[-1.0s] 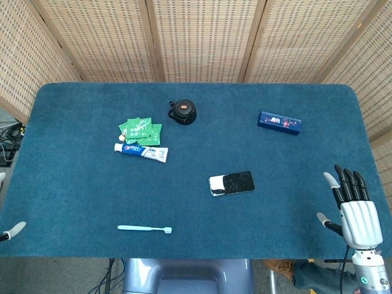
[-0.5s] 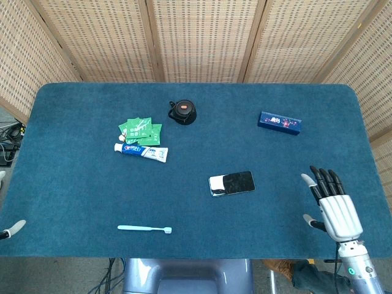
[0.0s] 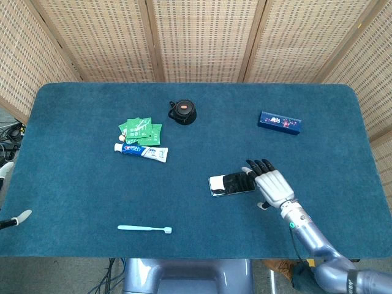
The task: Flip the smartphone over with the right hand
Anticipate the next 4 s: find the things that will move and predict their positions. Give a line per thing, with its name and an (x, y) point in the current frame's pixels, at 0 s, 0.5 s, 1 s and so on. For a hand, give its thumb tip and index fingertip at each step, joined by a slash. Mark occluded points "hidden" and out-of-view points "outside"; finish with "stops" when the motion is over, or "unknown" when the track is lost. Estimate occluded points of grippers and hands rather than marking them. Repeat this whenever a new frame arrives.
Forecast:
light blue smartphone: (232, 184) (232, 184) (231, 185) (229, 186) (220, 187) (209, 186) (231, 178) (257, 175) (257, 175)
right robot hand: (259, 205)/(243, 168) (232, 200)/(216, 167) (226, 201)/(212, 174) (220, 201)/(208, 177) (211, 201)/(200, 176) (203, 199)/(196, 172) (243, 186)/(245, 156) (292, 184)/(300, 148) (309, 187)/(317, 147)

